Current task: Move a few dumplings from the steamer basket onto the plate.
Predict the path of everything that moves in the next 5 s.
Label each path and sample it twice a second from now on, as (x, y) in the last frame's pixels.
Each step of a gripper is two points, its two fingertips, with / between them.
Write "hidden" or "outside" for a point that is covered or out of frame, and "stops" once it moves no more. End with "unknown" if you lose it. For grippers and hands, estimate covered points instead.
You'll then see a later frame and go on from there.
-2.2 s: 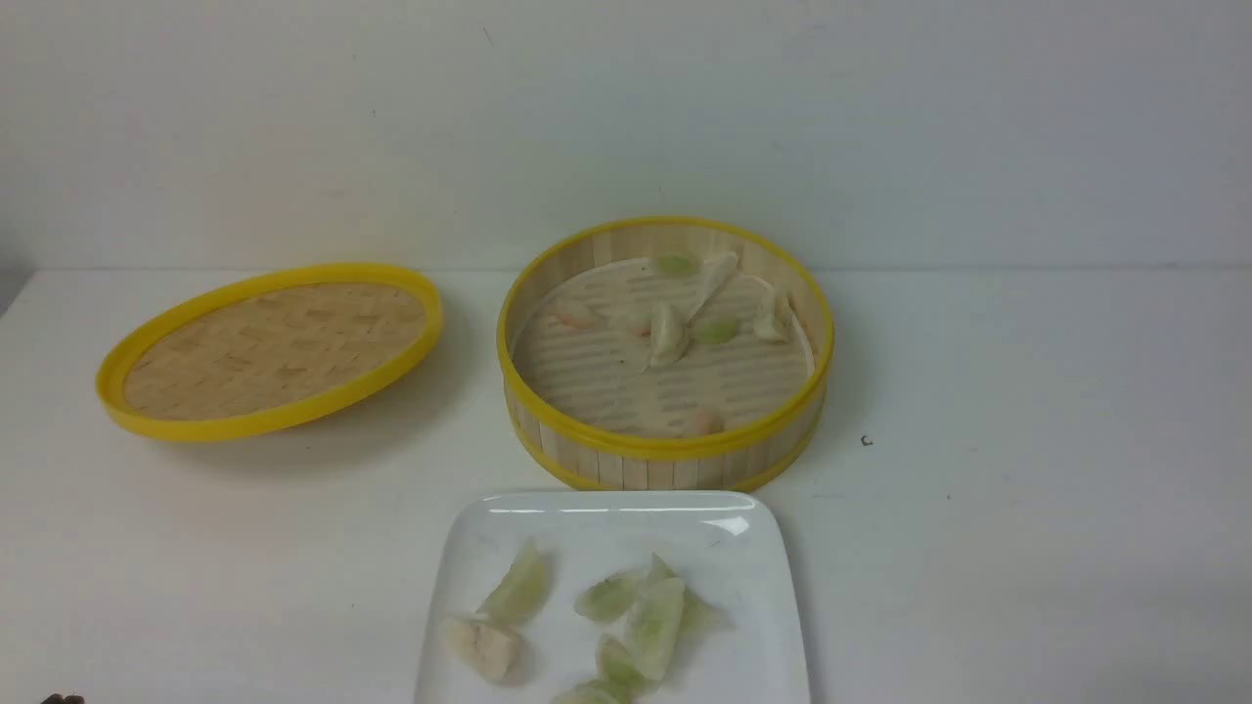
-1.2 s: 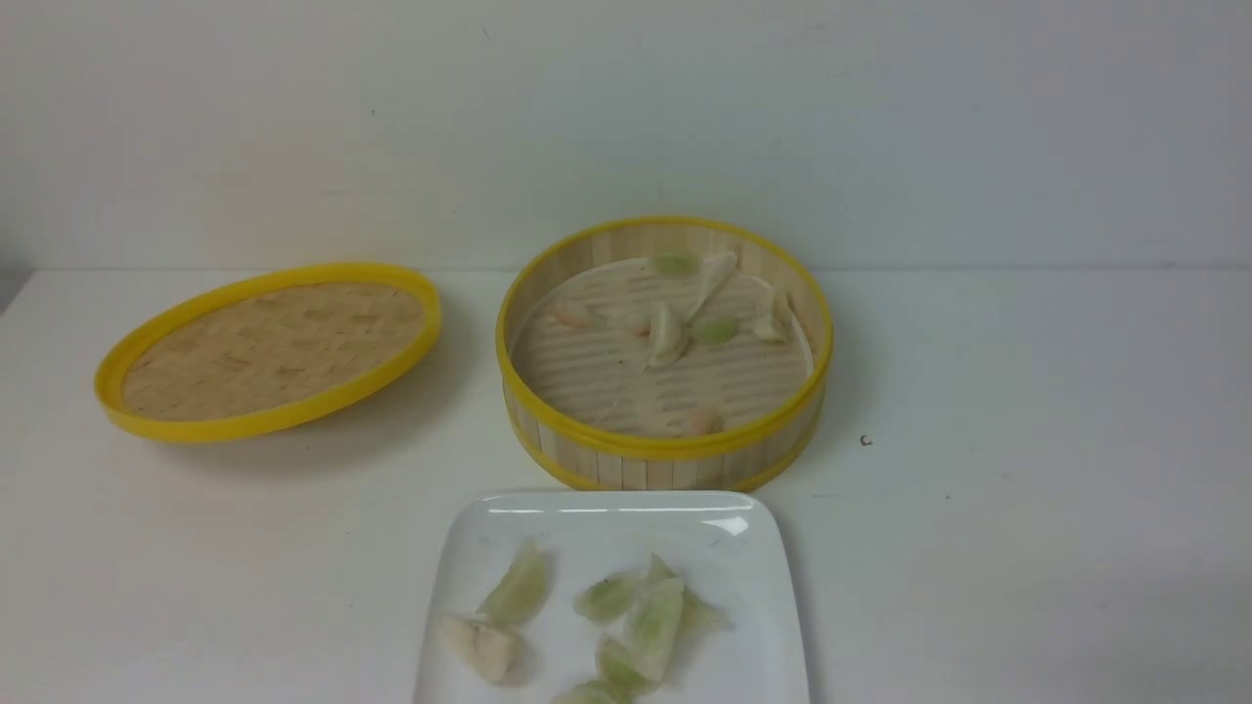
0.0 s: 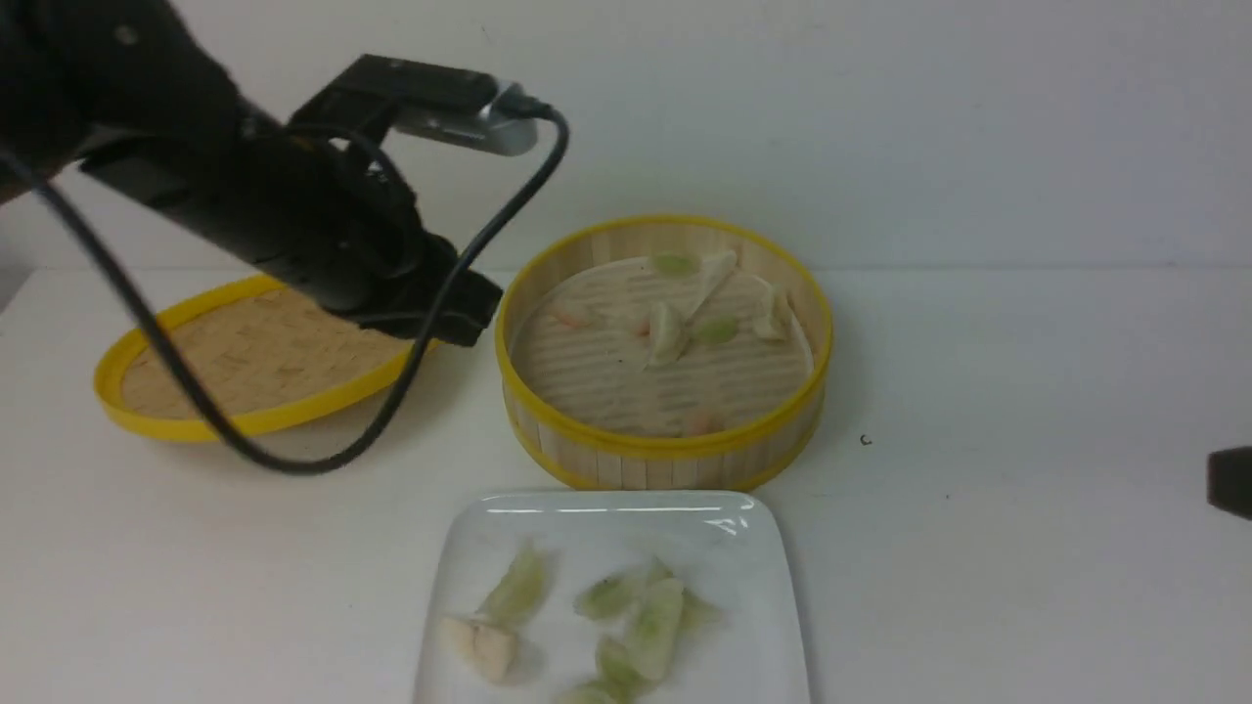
pink dumpling: (571, 315) (571, 315) (571, 315) hidden (601, 278) hidden (542, 630) (554, 644) (565, 659) stops
white dumpling: (667, 336) (667, 336) (666, 334) (665, 335) (667, 342) (667, 342) (667, 342) (668, 343) (669, 344) (667, 306) (672, 310)
robot's left gripper: (474, 326)/(474, 326) (554, 268)/(574, 279) (563, 293)/(608, 323) (571, 306)/(595, 321) (584, 256)/(611, 271) (525, 355)/(557, 368) (542, 610)/(577, 633) (485, 546)/(499, 553) (368, 513)/(368, 513) (254, 554)/(254, 554) (257, 538)/(257, 538)
robot's right gripper: (1231, 482)/(1231, 482) (1211, 460)/(1211, 460) (1211, 450)/(1211, 450) (1212, 450)/(1212, 450) (1210, 471)/(1210, 471) (1200, 470)/(1200, 470) (1113, 475)/(1113, 475) (848, 291)/(853, 290) (675, 308)/(721, 292) (659, 344)/(686, 335) (678, 333)/(703, 322)

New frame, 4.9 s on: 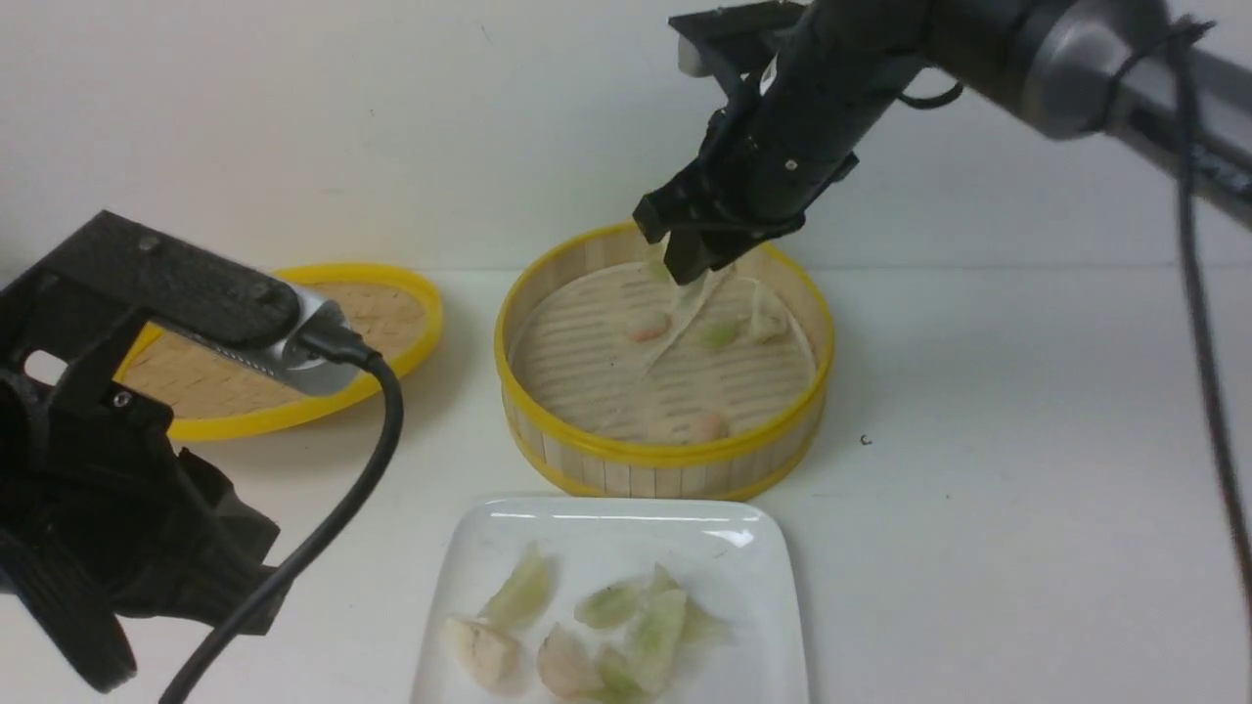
white dumpling: (665, 256) (698, 528) (718, 690) stops
pink dumpling: (710, 424) hidden hidden (708, 425) (704, 426) hidden hidden (599, 561) stops
green dumpling: (659, 638) (670, 644) (685, 652) (698, 661) stops
robot's left gripper: (255, 542)/(255, 542) (259, 535)/(259, 535) (259, 535)/(259, 535) (243, 567)/(243, 567) (244, 566)/(244, 566) (244, 566)/(244, 566) (246, 564)/(246, 564) (244, 568)/(244, 568) (305, 488)/(305, 488) (325, 439)/(325, 439) (112, 551)/(112, 551)
robot's right gripper: (679, 273)/(703, 264) (712, 659)/(740, 638) (645, 376)/(725, 328) (660, 423)/(728, 393) (681, 427)/(705, 416) (753, 533)/(782, 520) (722, 574)/(773, 543) (796, 386)/(809, 379) outside outside outside

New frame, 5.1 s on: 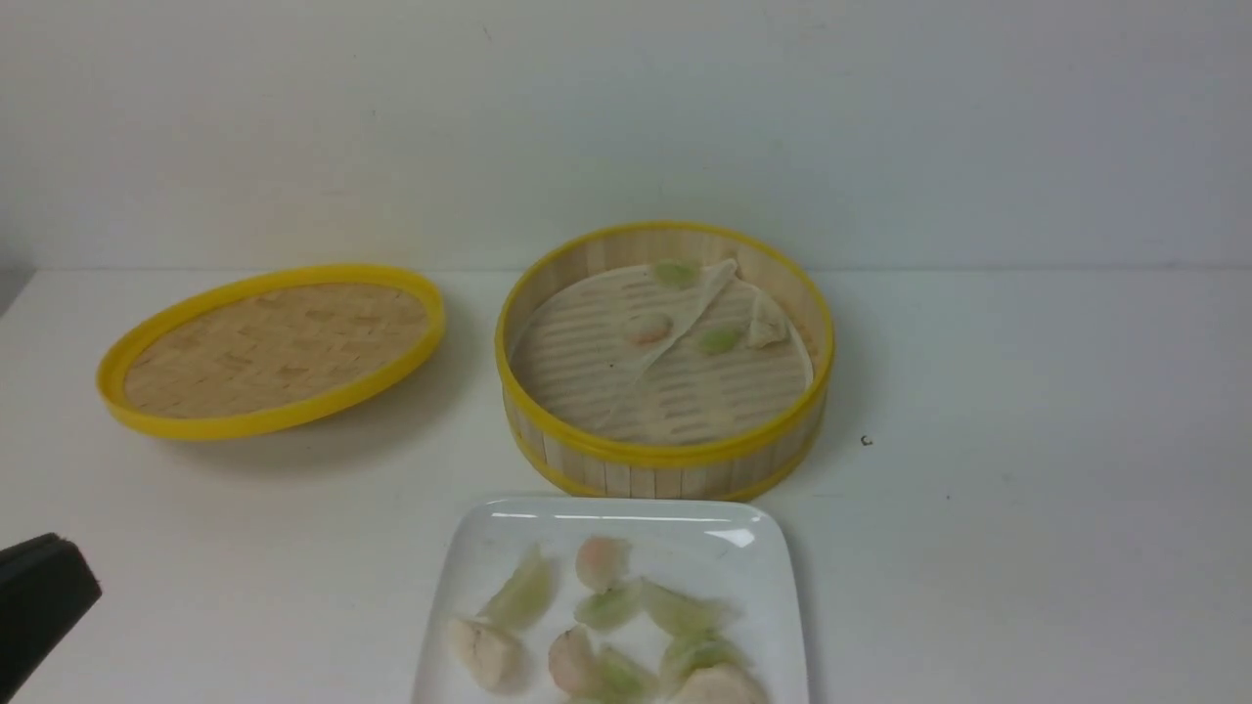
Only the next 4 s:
robot's left gripper: (81, 571)/(81, 571) (33, 556)/(33, 556) outside stops

